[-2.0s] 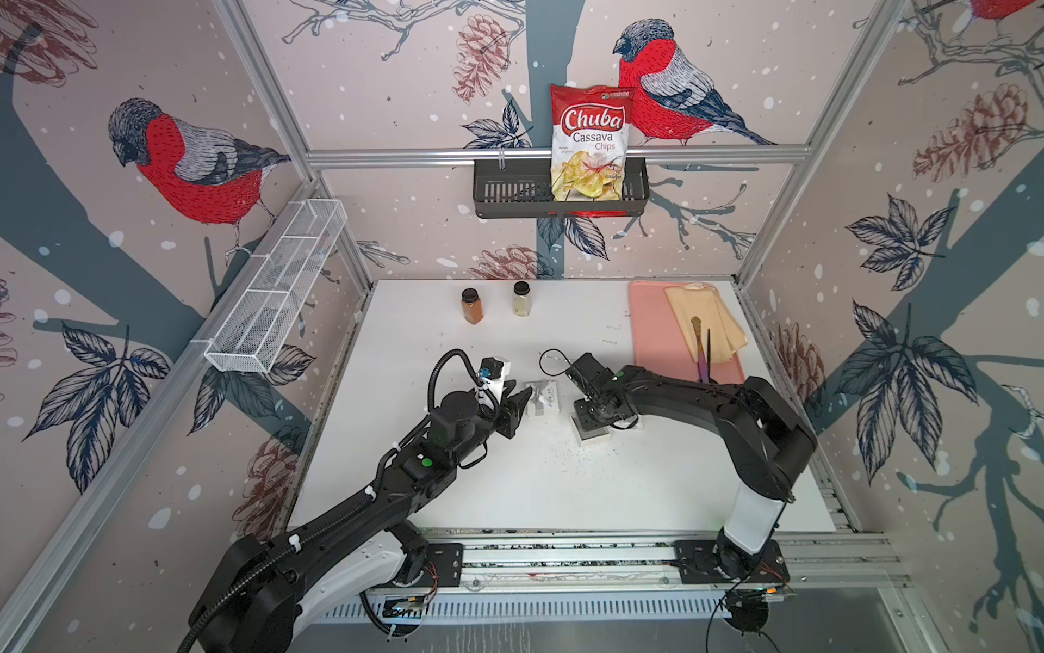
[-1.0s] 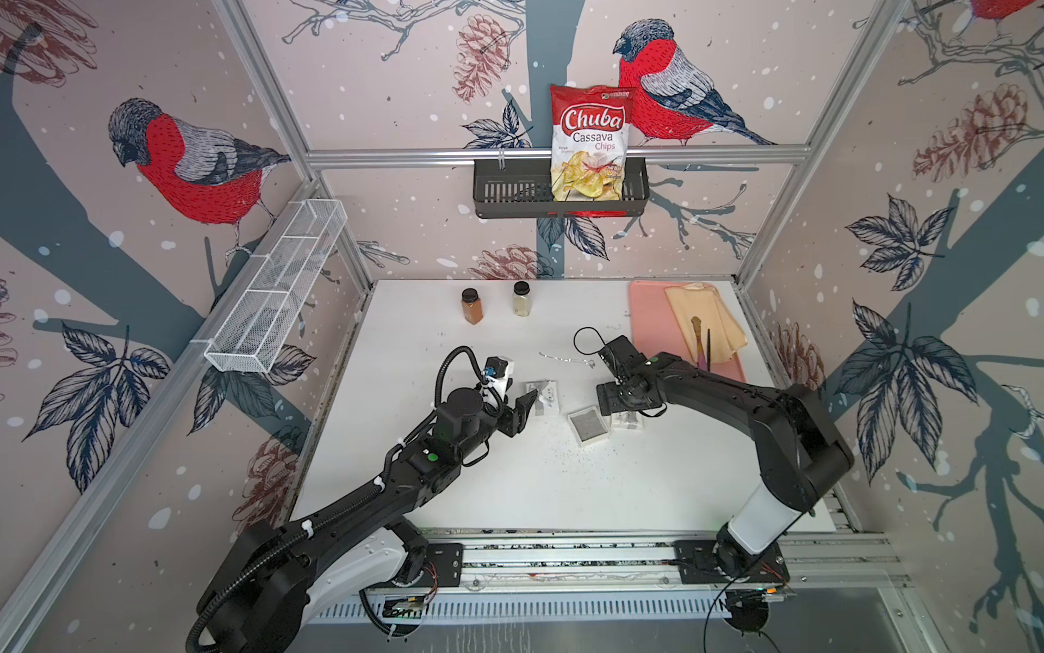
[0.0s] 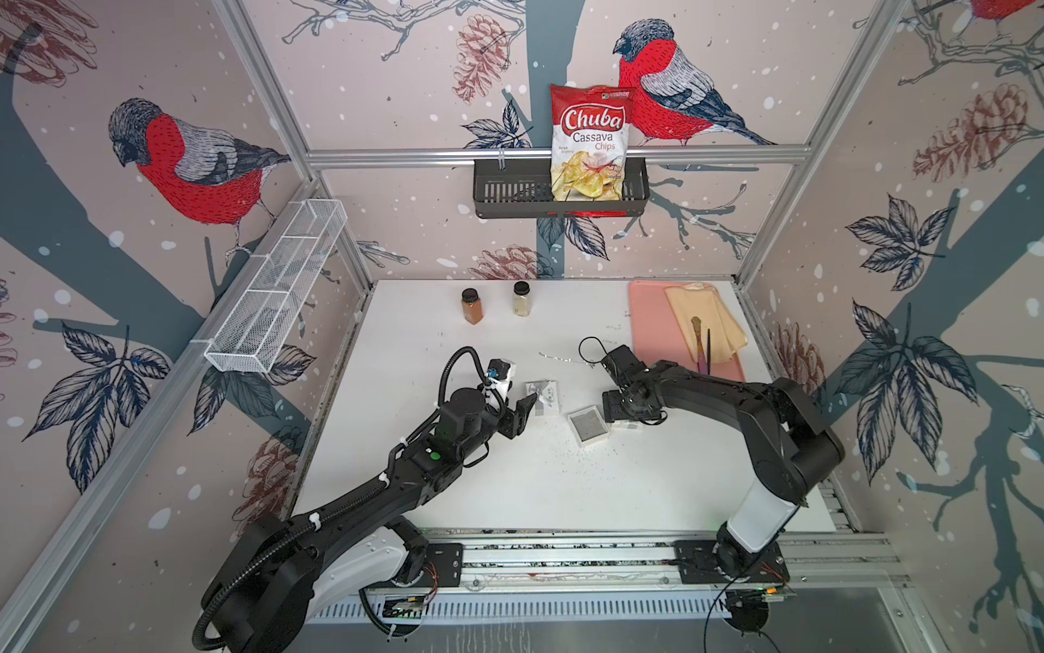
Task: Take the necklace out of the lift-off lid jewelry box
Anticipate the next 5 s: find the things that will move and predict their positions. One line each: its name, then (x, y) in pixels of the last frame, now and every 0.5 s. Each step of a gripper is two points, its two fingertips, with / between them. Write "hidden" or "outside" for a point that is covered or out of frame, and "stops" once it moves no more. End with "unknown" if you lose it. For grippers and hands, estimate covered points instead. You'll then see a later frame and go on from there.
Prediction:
white box lid with bow: (625, 418) (626, 406) (599, 415) (590, 424) stops
robot's left gripper: (512, 383)/(535, 395) (512, 383)/(535, 395) (512, 383)/(535, 395) (511, 384)/(535, 396) (511, 386)/(534, 398) (511, 388)/(534, 399) (517, 409)/(536, 420) (549, 434)/(557, 439) (570, 425)/(570, 425) (571, 426)/(571, 427) (568, 405)/(569, 405)
robot's right gripper: (610, 413)/(641, 412) (610, 406)/(638, 402) (585, 417)/(609, 405) (577, 426)/(600, 413) (576, 428)/(601, 416) (575, 429)/(600, 416) (573, 431)/(600, 418) (579, 420)/(606, 409) stops

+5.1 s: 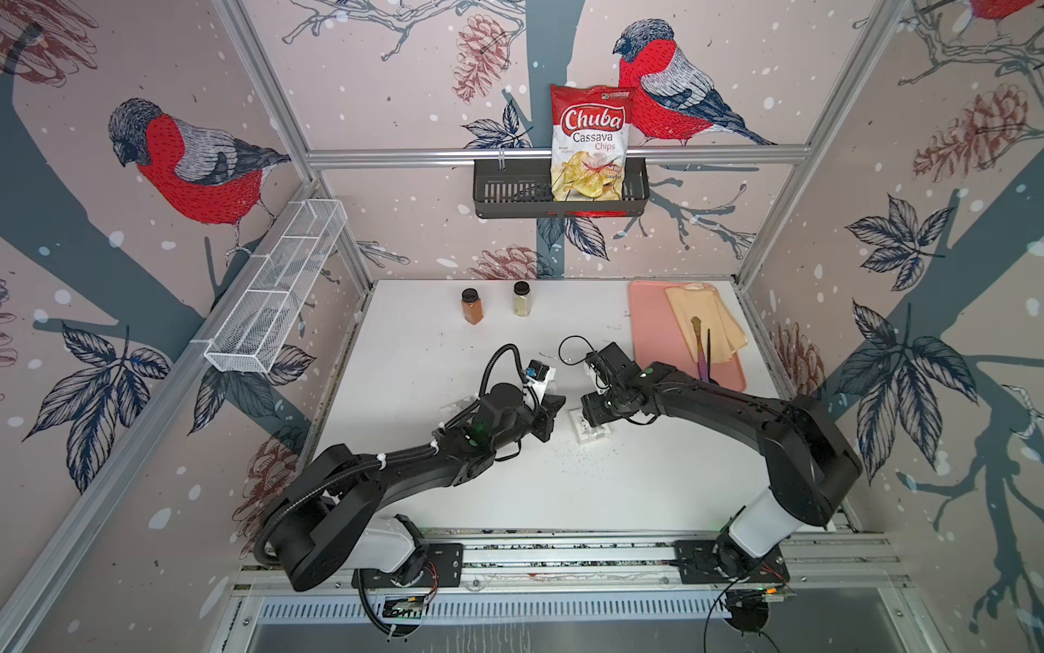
white box lid with bow: (587, 426) (584, 424) (584, 424) (588, 423) (607, 413) (612, 395) stops
white jewelry box base: (587, 429) (584, 428) (584, 428) (588, 426) (607, 417) (612, 400) stops
white box lid with bow: (542, 397) (542, 397) (542, 397) (542, 397) (542, 397) (542, 397) (542, 397) (542, 397) (543, 397) (550, 397) (566, 382)
white jewelry box base: hidden (542, 402) (542, 402) (542, 402) (542, 402) (542, 402) (542, 402) (542, 402) (543, 402) (549, 402) (563, 386)
robot's left gripper: (563, 399)/(564, 399) (527, 388)/(531, 390) (518, 387)/(522, 389) (496, 381)/(520, 390) (496, 384)/(520, 392) (496, 384)/(521, 392) (474, 374)/(502, 378) (469, 379)/(497, 382) (469, 380)/(498, 383) (481, 385)/(508, 390) (506, 384)/(532, 395)
robot's right gripper: (584, 415)/(607, 408) (580, 423)/(600, 416) (570, 422)/(602, 408) (572, 427)/(605, 412) (594, 413)/(623, 406) (589, 376)/(621, 367) (535, 379)/(569, 368) (527, 395)/(560, 385) (527, 402)/(558, 392) (540, 402)/(566, 393) (556, 388)/(579, 381)

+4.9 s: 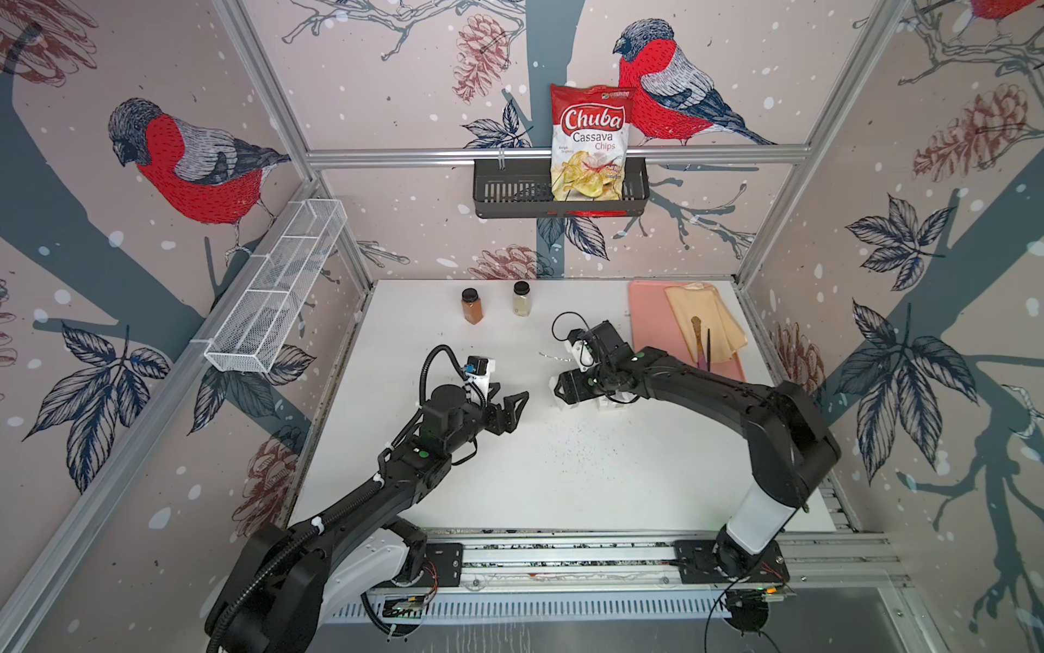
white box lid with bow: (564, 387) (574, 364) (579, 367) (579, 368) (580, 369) (587, 368) (600, 366) (598, 373) (582, 389) (576, 398) (576, 398)
white jewelry box base: (561, 390) (571, 367) (577, 372) (578, 372) (579, 373) (580, 373) (580, 372) (573, 371) (565, 379) stops
robot's left gripper: (500, 385)/(527, 395) (535, 367)/(549, 385) (561, 358)/(563, 376) (570, 361)/(569, 388) (572, 361)/(572, 385) (574, 362)/(574, 383) (575, 363)/(574, 383) (566, 358)/(565, 381) (559, 364)/(558, 391) stops
robot's right gripper: (555, 392)/(579, 385) (570, 365)/(582, 354) (578, 373)/(580, 356) (578, 375)/(577, 358) (579, 378)/(576, 360) (583, 377)/(583, 359) (599, 369)/(601, 351) (585, 365)/(599, 356) (557, 394)/(580, 390) (564, 390)/(591, 386) (598, 361)/(605, 355)

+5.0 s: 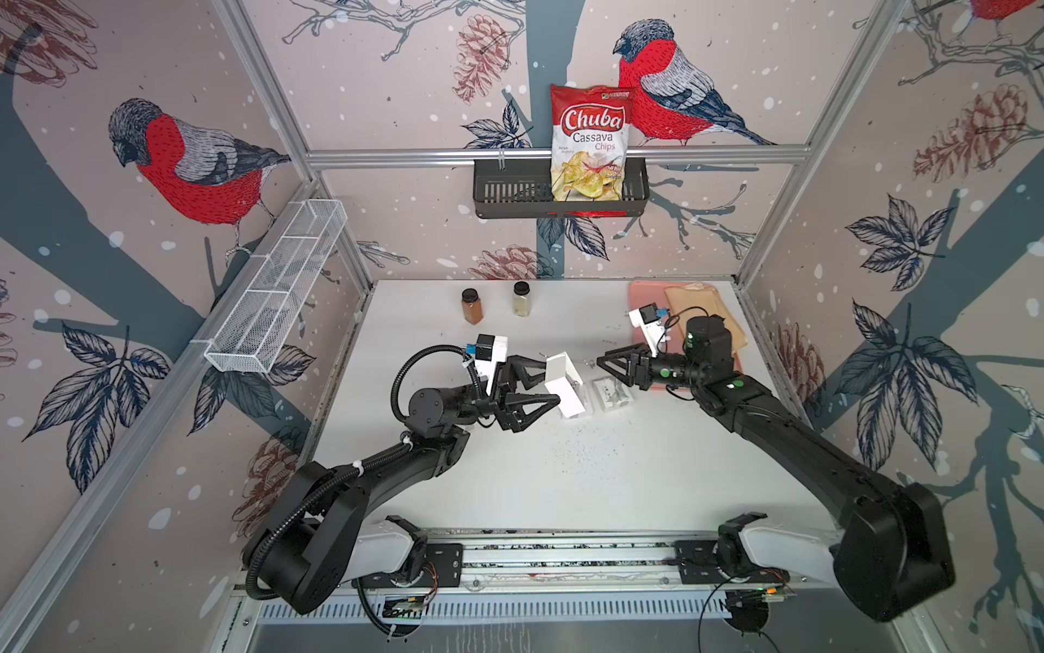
white jewelry box base: (566, 385) (571, 387) (569, 387) (569, 387) (569, 372) (549, 413) (546, 433) stops
gray foam insert with necklace: (573, 382) (577, 384) (576, 384) (576, 384) (576, 369) (551, 411) (546, 431) stops
robot's left gripper: (558, 369)/(557, 397) (564, 370)/(562, 399) (563, 372)/(561, 401) (564, 372)/(562, 400) (536, 353)/(546, 379) (481, 343)/(509, 351) (467, 352)/(495, 353) (465, 357)/(494, 358) stops
robot's right gripper: (598, 361)/(605, 355) (596, 373)/(595, 364) (582, 377)/(581, 369) (577, 375)/(577, 375) (585, 364)/(585, 363) (563, 403)/(563, 402) (561, 427)/(562, 427) (551, 430)/(564, 420) (539, 438)/(550, 427) (540, 443)/(552, 430) (546, 434)/(549, 431)

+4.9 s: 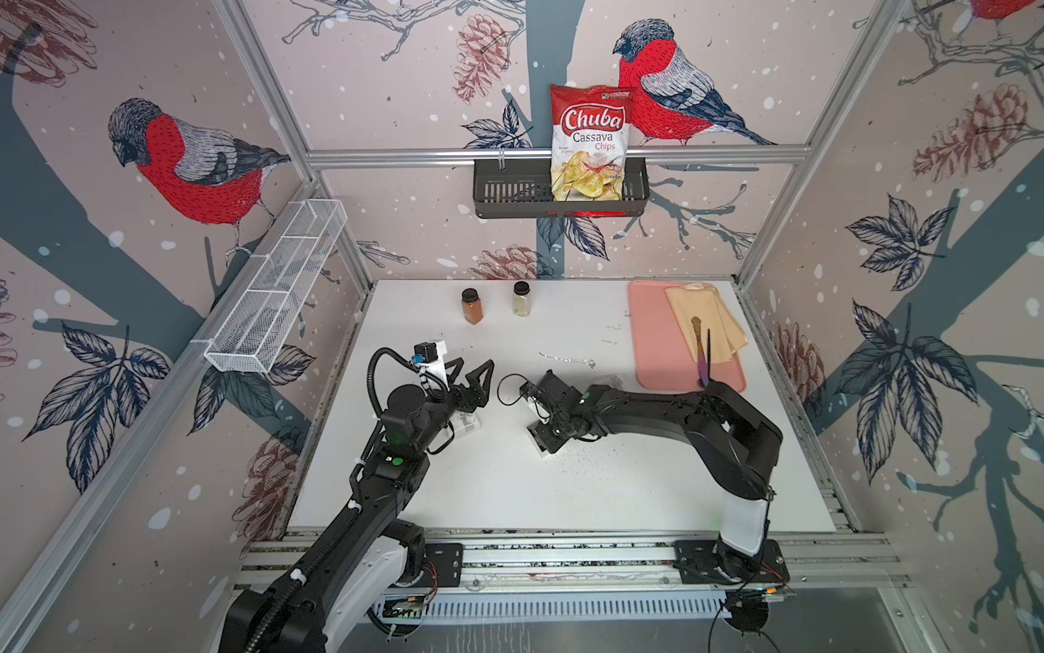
white jewelry box base: (548, 438) (553, 421) stops
gray foam insert with necklace: (548, 436) (553, 418) (553, 413) (555, 389) (556, 367) (558, 364) (560, 362) (562, 360) (564, 360) (569, 365) (572, 369)
robot's left gripper: (462, 359)/(491, 362) (485, 372)/(507, 378) (514, 392)/(530, 398) (516, 387)/(532, 394) (537, 377)/(551, 388) (538, 371)/(551, 380) (545, 373)/(553, 379) (549, 374)/(550, 375) (553, 368)/(553, 369) (557, 377)/(557, 379) (557, 379)/(558, 381)
robot's right gripper: (543, 436)/(547, 432) (551, 416)/(553, 414) (546, 408)/(548, 407) (550, 397)/(552, 395) (552, 365)/(554, 363) (553, 363)/(557, 361) (551, 366)/(554, 364) (554, 368)/(564, 363) (568, 378)/(574, 367) (577, 380)/(581, 366) (570, 394)/(570, 385)

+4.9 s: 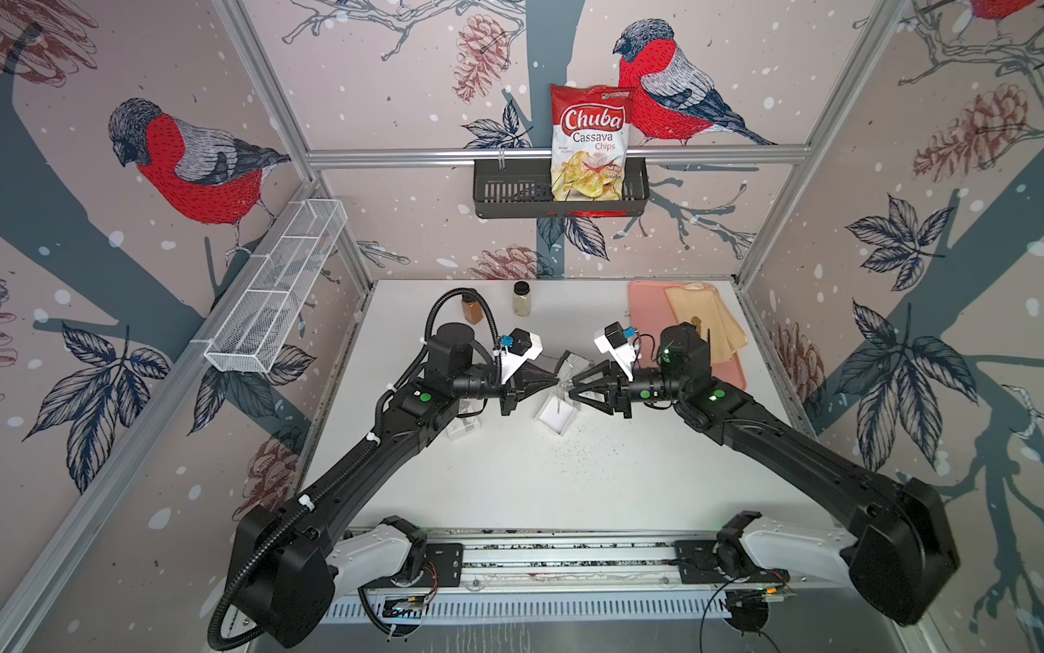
gray foam insert with necklace: (573, 369) (571, 369) (574, 371) (575, 371) (577, 372) (576, 373) (577, 379) (576, 385) (576, 381) (582, 363) (586, 352)
robot's left gripper: (557, 379)/(557, 381) (558, 381)/(558, 382) (558, 381)/(559, 382) (559, 381)/(559, 382) (561, 379)/(561, 381) (561, 382)/(561, 384) (562, 379)/(562, 381) (561, 390)/(561, 392) (561, 390)/(561, 394) (557, 368)/(564, 391) (572, 363)/(576, 382)
robot's right gripper: (570, 394)/(571, 383) (567, 395)/(567, 384) (566, 389)/(566, 388) (578, 376)/(578, 375) (576, 368)/(576, 367) (575, 366)/(575, 365) (588, 381)/(595, 364) (586, 380)/(593, 366) (585, 384)/(585, 383) (601, 354)/(601, 353) (600, 348)/(600, 348)

